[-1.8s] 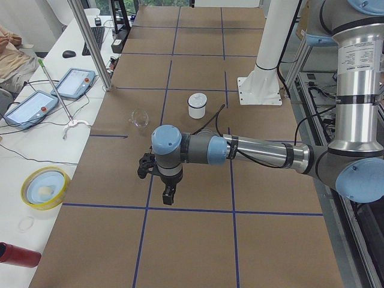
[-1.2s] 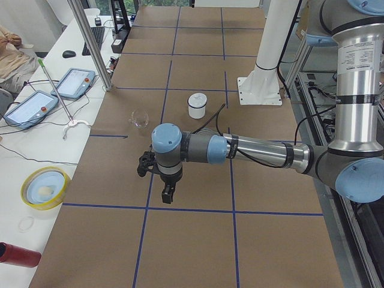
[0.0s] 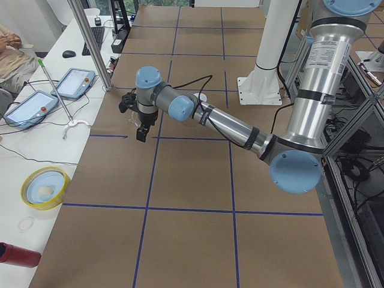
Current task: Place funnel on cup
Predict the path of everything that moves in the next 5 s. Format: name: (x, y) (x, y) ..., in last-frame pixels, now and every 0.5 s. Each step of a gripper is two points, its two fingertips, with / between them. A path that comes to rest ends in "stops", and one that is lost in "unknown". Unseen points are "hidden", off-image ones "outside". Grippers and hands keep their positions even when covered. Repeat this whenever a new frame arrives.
robot's left gripper: (144, 141)/(152, 126) (166, 110)/(168, 96) (185, 100)/(185, 88) (198, 98)/(197, 86) (198, 99)/(196, 90) (197, 100)/(196, 91) (197, 100)/(196, 91) (197, 99)/(196, 92) (197, 99)/(196, 93) stops

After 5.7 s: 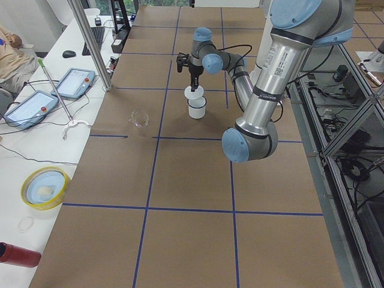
white round lid: (194, 92) (197, 106) (201, 119) (204, 130) stops
robot's left gripper: (193, 92)/(193, 87) (196, 100)/(196, 95) (202, 122)/(202, 117) (204, 130)/(203, 125) (204, 128)/(203, 120) (196, 122)/(196, 109) (177, 113)/(172, 99) (156, 112)/(146, 100) (144, 117)/(134, 106) (137, 116)/(132, 111) (129, 110)/(128, 110)

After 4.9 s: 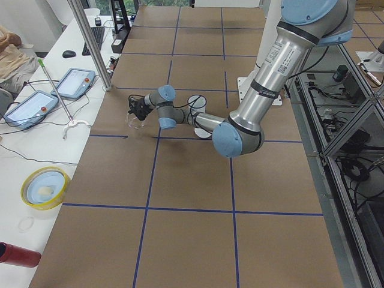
clear glass funnel: (136, 120) (147, 101) (159, 83) (173, 77) (188, 83) (191, 88) (195, 94) (197, 97) (197, 99) hidden hidden
robot's left gripper: (131, 113)/(130, 112) (128, 92)/(128, 92) (144, 67)/(143, 67) (173, 68)/(172, 67) (182, 77)/(181, 77) (185, 84)/(185, 84) (192, 89)/(192, 89) (195, 94)/(195, 93) (195, 95)/(195, 94) (197, 95)/(192, 88) (174, 105)/(174, 93)

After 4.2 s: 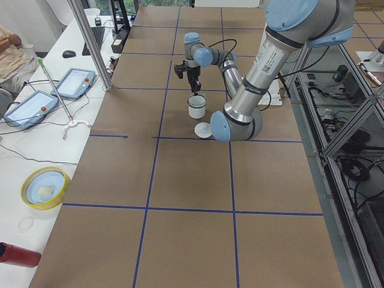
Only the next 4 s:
robot's left gripper: (196, 96)/(194, 93) (193, 95)/(189, 86) (167, 114)/(169, 101) (153, 169)/(162, 152) (164, 208)/(172, 187) (168, 204)/(175, 183) (169, 201)/(175, 180) stops

